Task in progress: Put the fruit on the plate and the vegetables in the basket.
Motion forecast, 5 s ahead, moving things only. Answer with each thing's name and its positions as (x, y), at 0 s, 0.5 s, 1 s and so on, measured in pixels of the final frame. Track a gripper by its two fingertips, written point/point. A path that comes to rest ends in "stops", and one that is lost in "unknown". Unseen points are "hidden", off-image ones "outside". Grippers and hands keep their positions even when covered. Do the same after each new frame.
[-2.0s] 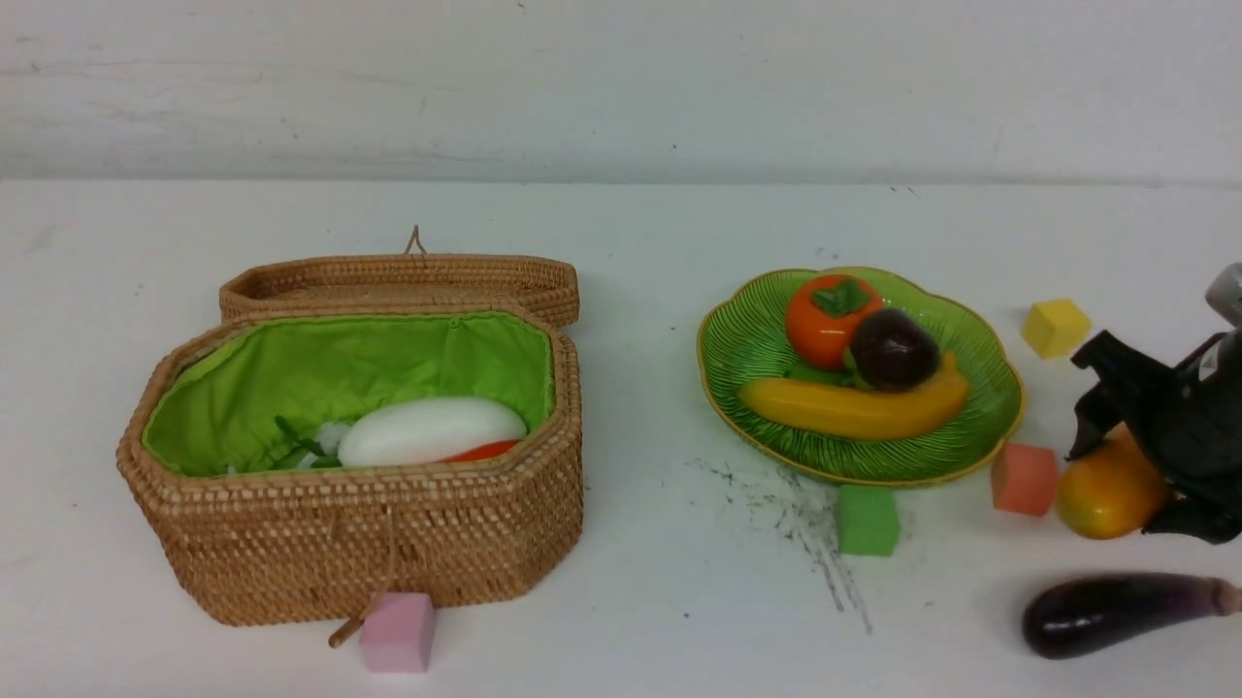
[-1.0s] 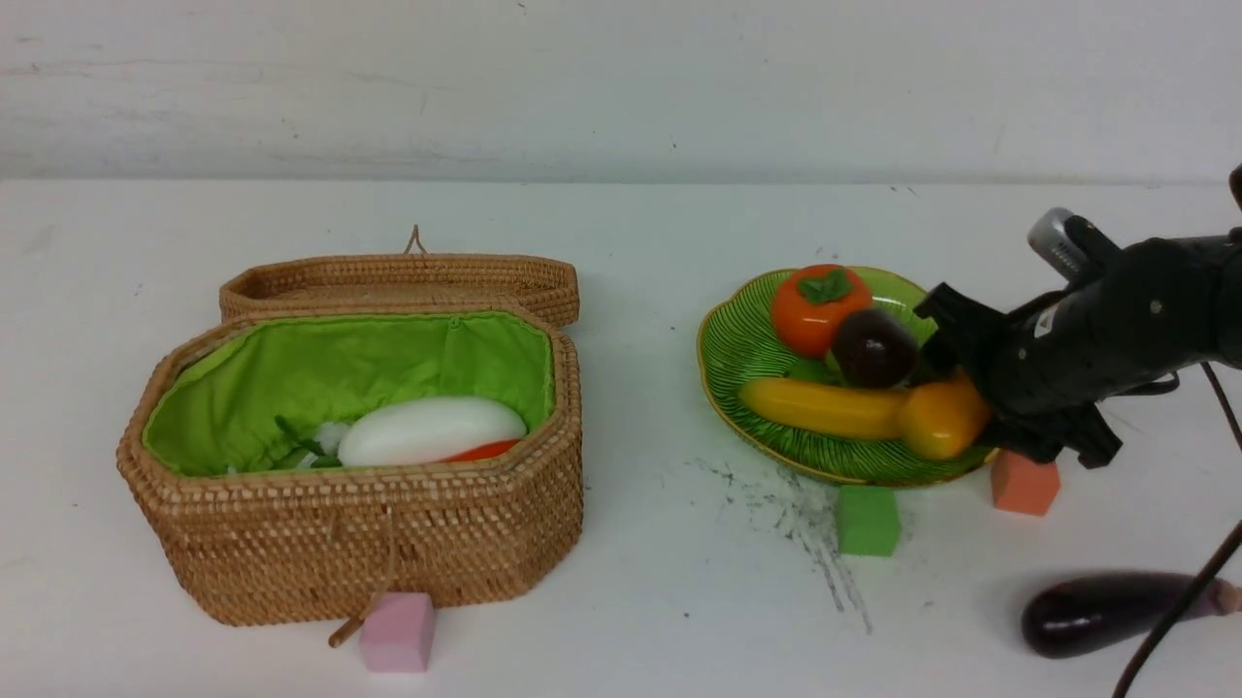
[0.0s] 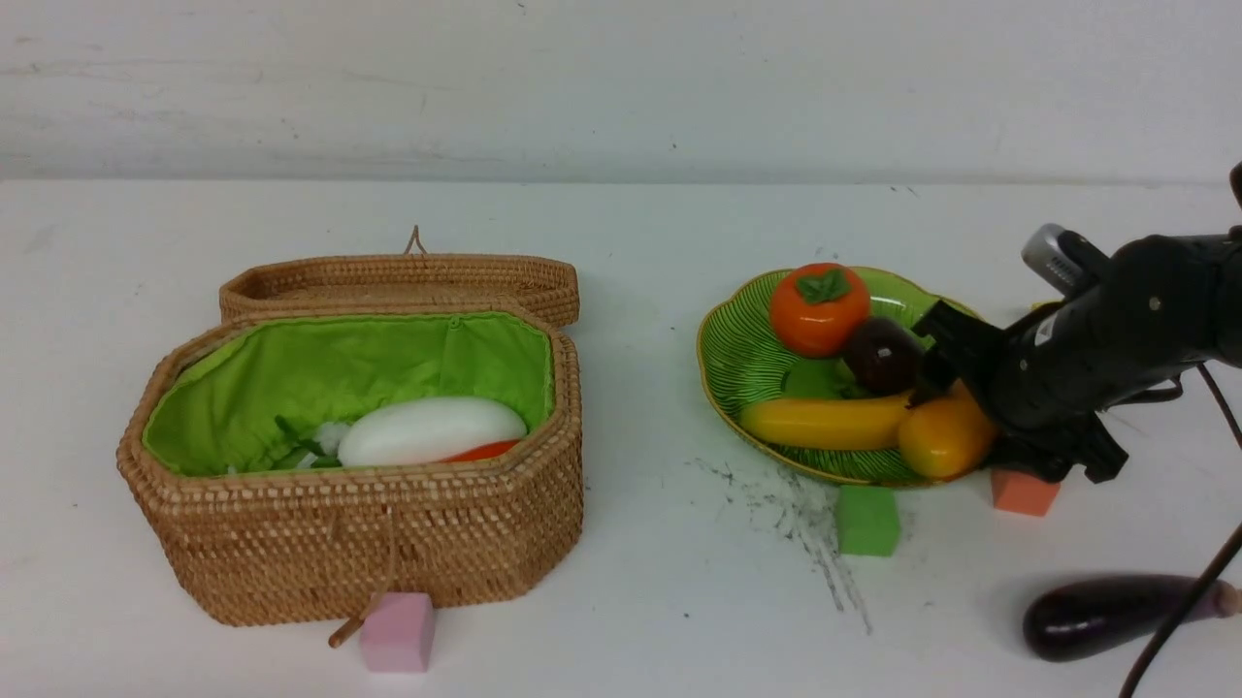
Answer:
purple eggplant: (1124, 611) (1124, 611) (1124, 611) (1124, 611) (1124, 611) (1123, 613) (1114, 553) (899, 288) (542, 266) (400, 401) (346, 450)
robot's right gripper: (914, 400)/(982, 454) (909, 400)/(979, 453) (932, 321)/(1008, 371) (1136, 477)/outside (1158, 563)/outside (1079, 585)/(1152, 670) (1086, 592)/(1152, 634) (848, 240)/(907, 245) (435, 295)/(485, 272) (376, 396)/(429, 316) (593, 262)/(621, 226)

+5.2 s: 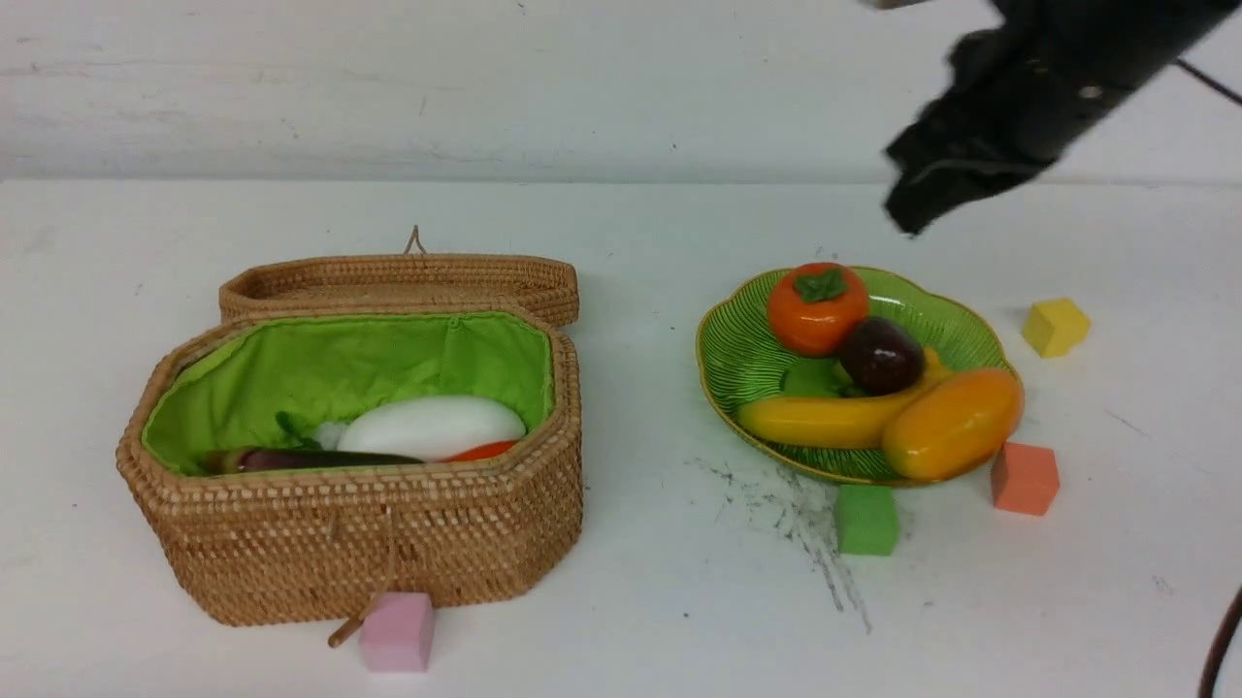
robot's right gripper: (882, 216)/(884, 215) (1126, 344)/(1126, 344) (1174, 547)/(1176, 547) outside outside outside outside stops

